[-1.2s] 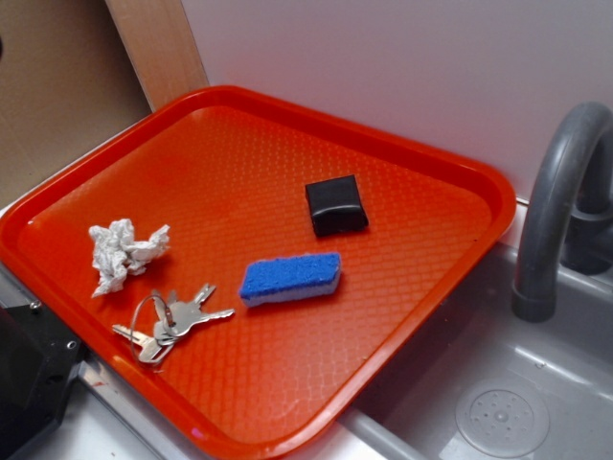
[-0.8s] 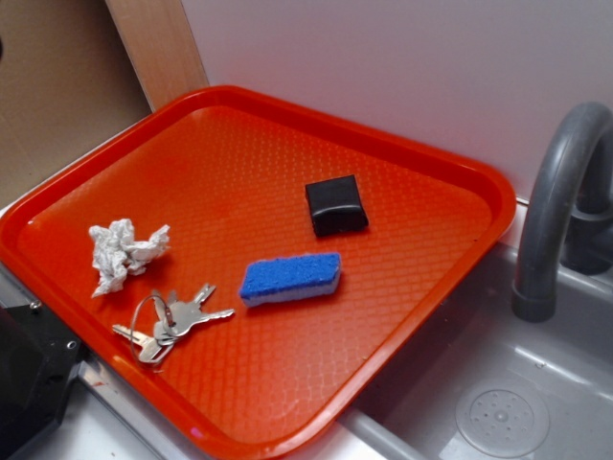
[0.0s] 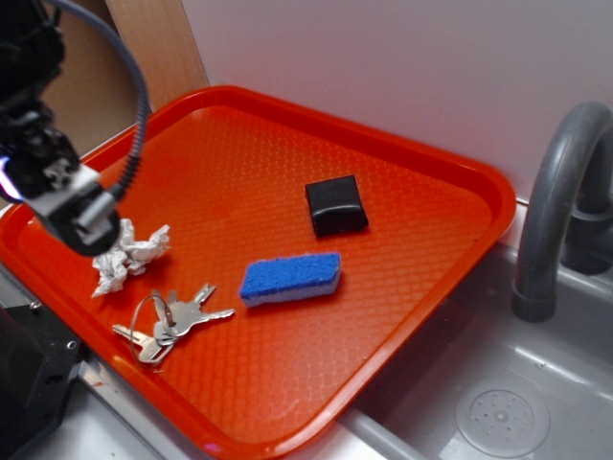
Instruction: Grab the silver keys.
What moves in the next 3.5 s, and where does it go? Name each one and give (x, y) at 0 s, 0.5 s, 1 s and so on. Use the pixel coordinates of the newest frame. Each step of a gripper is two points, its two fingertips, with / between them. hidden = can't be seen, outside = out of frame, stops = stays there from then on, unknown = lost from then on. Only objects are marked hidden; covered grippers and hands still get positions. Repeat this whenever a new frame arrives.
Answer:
silver keys on ring: (171, 323) (171, 323) (171, 323) (171, 323) (171, 323) (171, 319) (142, 249) (84, 117)
robot's right gripper: (41, 193)/(95, 227) (117, 237)/(191, 267) (104, 218)/(172, 238) (92, 261)/(155, 286) (116, 315)/(181, 341) (152, 330)/(192, 345) (137, 255)/(152, 264) (94, 46)/(107, 52)

